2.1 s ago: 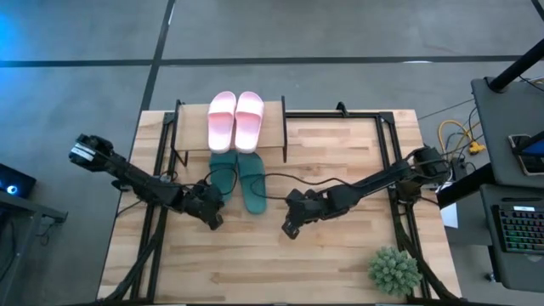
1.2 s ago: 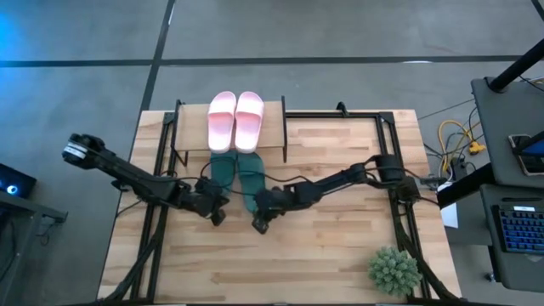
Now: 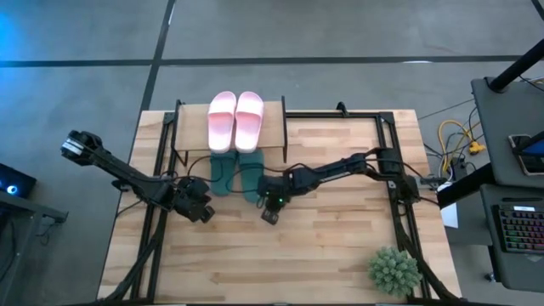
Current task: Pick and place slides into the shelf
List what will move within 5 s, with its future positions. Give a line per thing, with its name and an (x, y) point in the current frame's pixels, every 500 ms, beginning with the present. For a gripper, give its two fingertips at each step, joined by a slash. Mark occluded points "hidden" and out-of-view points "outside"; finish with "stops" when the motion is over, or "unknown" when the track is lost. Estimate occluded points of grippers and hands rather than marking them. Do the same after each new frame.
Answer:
dark green slide sandal: (223, 167) (223, 167) (223, 167) (223, 166) (224, 162) (224, 159) (224, 155) (224, 153) (224, 151) stops
dark green slide sandal: (252, 173) (250, 166) (249, 166) (249, 166) (249, 164) (248, 160) (247, 156) (247, 153) stops
robot's left gripper: (213, 201)/(213, 201) (214, 200)/(214, 200) (218, 200)/(218, 200) (226, 195)/(226, 195) (223, 184)/(223, 184) (226, 196)/(226, 196) (227, 198)/(227, 198) (228, 194)/(228, 194) (224, 183)/(224, 183) (226, 178)/(226, 178) (234, 192)/(234, 192)
robot's right gripper: (266, 208)/(266, 208) (254, 195)/(254, 195) (251, 195)/(251, 195) (251, 197)/(251, 197) (255, 201)/(255, 201) (248, 202)/(248, 202) (248, 187)/(248, 187) (244, 192)/(244, 192) (242, 194)/(242, 194) (244, 199)/(244, 199) (254, 194)/(254, 194)

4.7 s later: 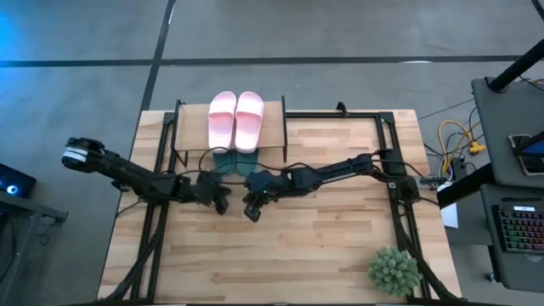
robot's left gripper: (233, 190)/(233, 190) (220, 174)/(220, 174) (194, 167)/(194, 167) (192, 180)/(192, 180) (193, 184)/(193, 184) (199, 187)/(199, 187) (205, 183)/(205, 183) (213, 184)/(213, 184) (213, 167)/(213, 167) stops
robot's right gripper: (243, 200)/(243, 200) (274, 185)/(274, 185) (318, 171)/(318, 171) (331, 178)/(331, 178) (343, 181)/(343, 181) (354, 174)/(354, 174) (354, 175)/(354, 175) (352, 177)/(352, 177) (348, 183)/(348, 183) stops

